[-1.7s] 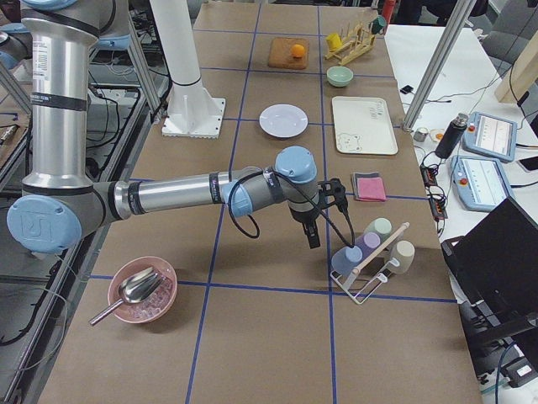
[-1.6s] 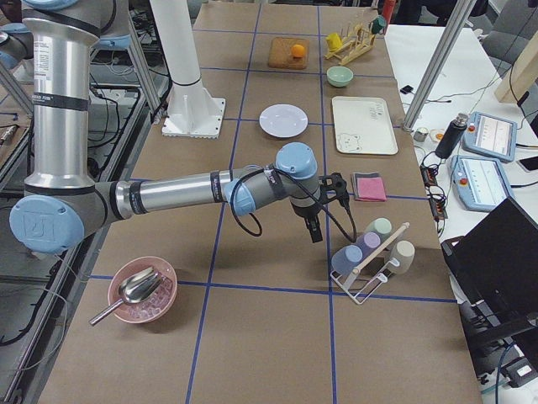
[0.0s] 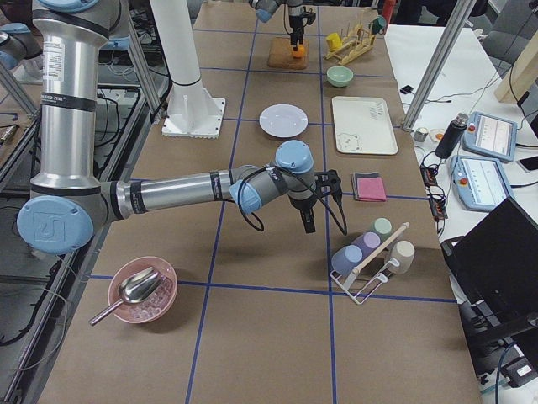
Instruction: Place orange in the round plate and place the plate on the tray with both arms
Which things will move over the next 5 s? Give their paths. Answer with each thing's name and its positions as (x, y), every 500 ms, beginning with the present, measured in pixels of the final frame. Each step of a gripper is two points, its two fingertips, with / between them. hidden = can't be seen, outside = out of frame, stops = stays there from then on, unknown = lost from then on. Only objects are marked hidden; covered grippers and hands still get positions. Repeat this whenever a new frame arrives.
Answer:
orange: (298, 51) (299, 51) (301, 49) (302, 52) (296, 76) (293, 96) (291, 116) (289, 120) stops
robot's left gripper: (300, 44)/(295, 50) (302, 47)/(297, 54) (301, 49)/(297, 54) (307, 49)/(304, 55) (299, 74)/(299, 81) (292, 108)/(293, 117) (291, 114)/(291, 125) (295, 90)/(293, 101) (309, 42)/(303, 52) (314, 2)/(308, 11) outside
robot's right gripper: (305, 204)/(311, 229) (306, 204)/(311, 229) (306, 204)/(311, 229) (310, 196)/(313, 221) (312, 175)/(310, 200) (310, 165)/(307, 189) (310, 163)/(306, 188) (309, 155)/(303, 180) (306, 137)/(297, 160) (290, 125)/(280, 146) (272, 122)/(262, 141)

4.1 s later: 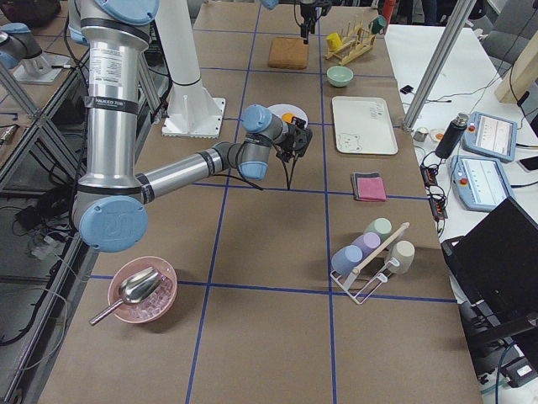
orange: (288, 120) (288, 120) (288, 120) (288, 120) (288, 120) (291, 119) (294, 117) (308, 110) (322, 103) (348, 107) (374, 113)
white round plate: (283, 120) (283, 120) (283, 120) (283, 120) (284, 120) (287, 119) (290, 118) (303, 111) (315, 104) (341, 107) (366, 113)
robot's left gripper: (312, 33)/(306, 42) outside/(310, 5) outside stops
robot's right gripper: (304, 134)/(294, 156) (286, 124)/(276, 144) (269, 122)/(260, 140) (266, 121)/(256, 138) (269, 115)/(259, 131) (278, 119)/(268, 132) (281, 124)/(276, 131) (283, 122)/(281, 123) (300, 110)/(299, 112) (338, 111)/(337, 112) (354, 115)/(352, 117)

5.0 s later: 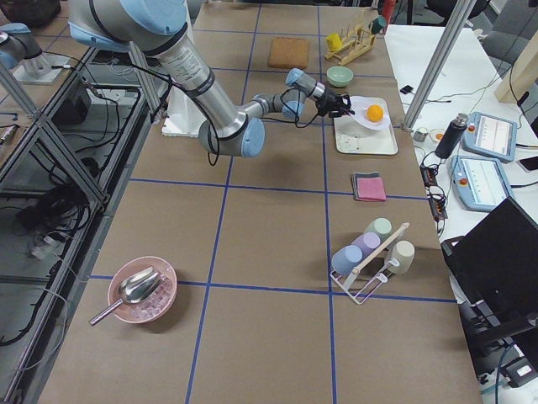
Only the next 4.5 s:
orange: (375, 113) (365, 117) (356, 121) (359, 124) stops
robot's right gripper: (354, 115)/(352, 116) (341, 111)/(332, 124) (335, 108)/(325, 124) (345, 129)/(341, 147) (342, 171)/(345, 192) (322, 218)/(331, 243) (296, 242)/(302, 270) (291, 245)/(296, 274) stops

